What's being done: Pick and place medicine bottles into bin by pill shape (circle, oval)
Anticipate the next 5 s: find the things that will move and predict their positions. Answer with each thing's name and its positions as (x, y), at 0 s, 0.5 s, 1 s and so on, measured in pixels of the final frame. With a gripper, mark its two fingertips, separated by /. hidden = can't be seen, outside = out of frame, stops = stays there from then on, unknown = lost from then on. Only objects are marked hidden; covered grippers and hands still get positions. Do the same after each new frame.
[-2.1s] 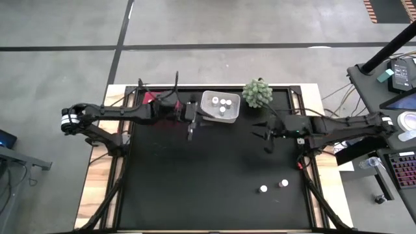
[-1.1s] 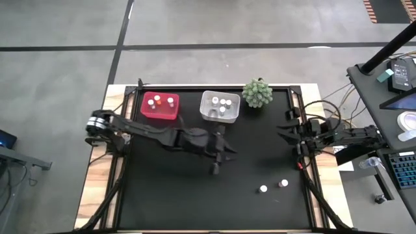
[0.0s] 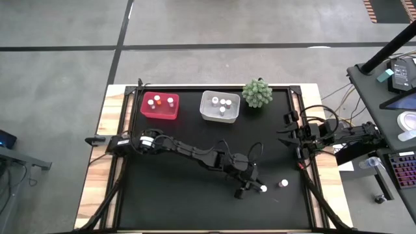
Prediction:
small white-capped medicine bottle: (263, 189) (263, 189) (263, 189) (263, 189) (263, 189) (263, 189) (263, 190) (262, 189) (251, 170) (225, 132) (210, 128)
left gripper: (265, 184)/(261, 192) (265, 183)/(261, 192) (265, 182)/(261, 192) (265, 182)/(261, 193) (265, 181)/(261, 193) (266, 184)/(263, 195) (266, 187)/(264, 197) (264, 186)/(262, 192) (253, 167)/(250, 173) (226, 129)/(225, 136) (212, 125)/(211, 132)
right gripper: (277, 138)/(276, 131) (276, 139)/(275, 132) (276, 139)/(275, 132) (274, 139)/(273, 133) (272, 140)/(270, 135) (272, 140)/(271, 134) (274, 139)/(272, 133) (273, 139)/(272, 134) (272, 137)/(270, 132) (268, 131)/(267, 126) (254, 128)/(254, 122)

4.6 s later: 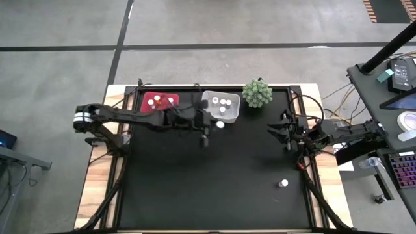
small white-capped medicine bottle: (220, 125) (207, 129) (210, 130) stops
left gripper: (221, 122)/(220, 128) (210, 126)/(209, 133) (213, 128)/(212, 135) (212, 129)/(212, 135) (212, 127)/(211, 136) (208, 125)/(207, 136) (194, 118)/(192, 131) (187, 114)/(185, 128) (184, 112)/(183, 127) stops
right gripper: (267, 130)/(266, 125) (250, 128)/(250, 122) (243, 121)/(244, 116) (242, 119)/(242, 115) (240, 118)/(241, 115) (230, 122)/(232, 118) (219, 128)/(220, 119) (213, 132)/(213, 122) (210, 135)/(210, 124) stops

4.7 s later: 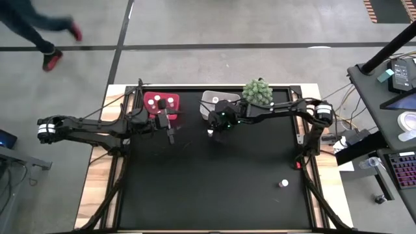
small white-capped medicine bottle: (210, 132) (210, 132) (210, 132) (210, 132) (210, 132) (210, 132) (208, 119) (209, 111) (211, 107) stops
right gripper: (211, 136)/(211, 125) (210, 136)/(210, 125) (210, 136)/(210, 125) (210, 137)/(210, 126) (210, 136)/(210, 128) (210, 135)/(210, 129) (208, 122)/(208, 116) (209, 115)/(210, 109) (211, 111)/(212, 104) (212, 113)/(213, 104) (217, 113)/(218, 103)

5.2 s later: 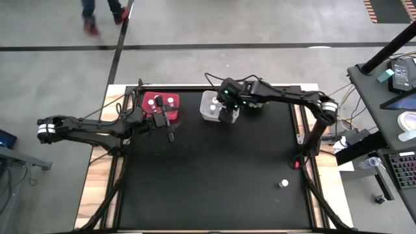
white-capped pinkish medicine bottle: (283, 183) (283, 183) (283, 183) (283, 183) hidden hidden hidden hidden hidden (214, 128) (206, 122)
left gripper: (182, 108)/(181, 123) (182, 108)/(181, 123) (182, 108)/(181, 123) (182, 108)/(181, 123) (182, 108)/(181, 123) (182, 108)/(181, 123) (182, 108)/(181, 123) (182, 109)/(181, 124) (185, 113)/(183, 128) (196, 116)/(193, 129) (206, 117)/(203, 128)
right gripper: (220, 113)/(222, 103) (238, 129)/(238, 118) (256, 144)/(255, 133) (274, 173)/(269, 163) (283, 185)/(277, 176) (286, 187)/(279, 179) (285, 186)/(280, 180) (268, 170)/(265, 164) (239, 146)/(237, 140) (214, 131)/(214, 125) (206, 126)/(207, 120)

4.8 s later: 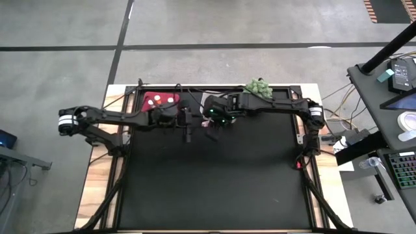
white-capped pinkish medicine bottle: (206, 123) (205, 122) (205, 121) (205, 125) (204, 124) (204, 124) (205, 124) (205, 124) (211, 123) (217, 133) (222, 143)
left gripper: (205, 116)/(202, 129) (206, 118)/(203, 127) (207, 120)/(205, 126) (207, 122)/(205, 129) (206, 122)/(203, 129) (206, 122)/(203, 129) (206, 122)/(203, 129) (207, 121)/(203, 129) (207, 120)/(204, 133) (214, 127)/(208, 140) (221, 134)/(213, 147)
right gripper: (207, 126)/(207, 120) (206, 125)/(206, 119) (205, 124)/(206, 118) (220, 127)/(221, 115) (211, 129)/(211, 116) (207, 131)/(209, 120) (203, 129)/(205, 121) (203, 128)/(205, 122) (209, 127)/(211, 120) (216, 137)/(216, 130) (223, 146)/(221, 140)

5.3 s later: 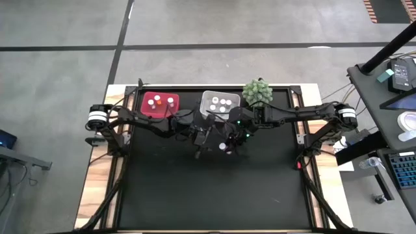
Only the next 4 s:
white-capped pinkish medicine bottle: (226, 149) (226, 146) (224, 140) (223, 138) (223, 138) (223, 138) (223, 137) (211, 126) (187, 110)
left gripper: (225, 138)/(215, 151) (229, 137)/(220, 151) (228, 132)/(222, 146) (227, 130)/(222, 144) (226, 131)/(222, 143) (225, 134)/(223, 141) (225, 134)/(223, 140) (213, 123)/(211, 130) (189, 108)/(187, 114)
right gripper: (228, 152)/(224, 146) (228, 149)/(225, 143) (226, 144)/(224, 138) (225, 142)/(224, 135) (225, 142)/(224, 135) (225, 142)/(224, 135) (226, 143)/(224, 133) (230, 137)/(229, 124) (235, 129)/(235, 118)

